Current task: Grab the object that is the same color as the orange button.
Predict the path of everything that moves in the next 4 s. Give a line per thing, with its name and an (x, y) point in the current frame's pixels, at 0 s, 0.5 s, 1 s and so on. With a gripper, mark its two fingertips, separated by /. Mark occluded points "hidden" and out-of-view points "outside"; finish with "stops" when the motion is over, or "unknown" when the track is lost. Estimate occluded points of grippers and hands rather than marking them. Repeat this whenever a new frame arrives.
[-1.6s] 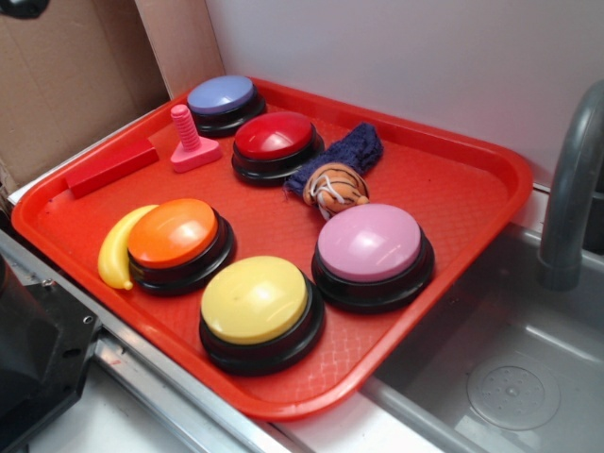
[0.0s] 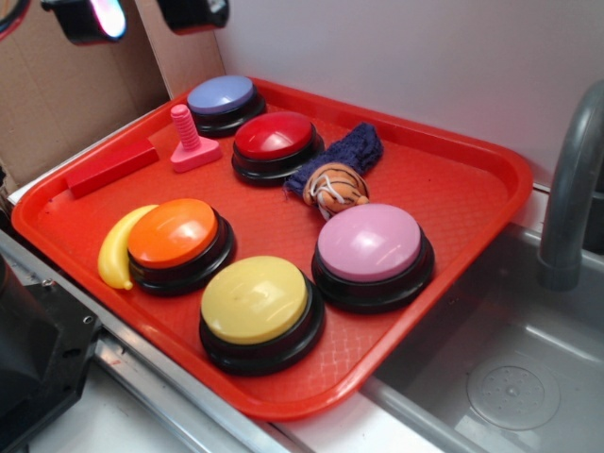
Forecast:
orange plush basketball toy: (336, 191) (336, 191) (336, 191) (336, 191) (337, 191) (341, 190) (325, 165) (276, 113) (227, 60)
robot's right gripper: (128, 50)/(208, 36) (167, 84)/(254, 59) (219, 123)/(304, 95) (280, 167)/(359, 139) (312, 208)/(388, 186) (325, 228)/(399, 205) (332, 211)/(378, 195) (271, 148)/(320, 141) (205, 84)/(251, 78)

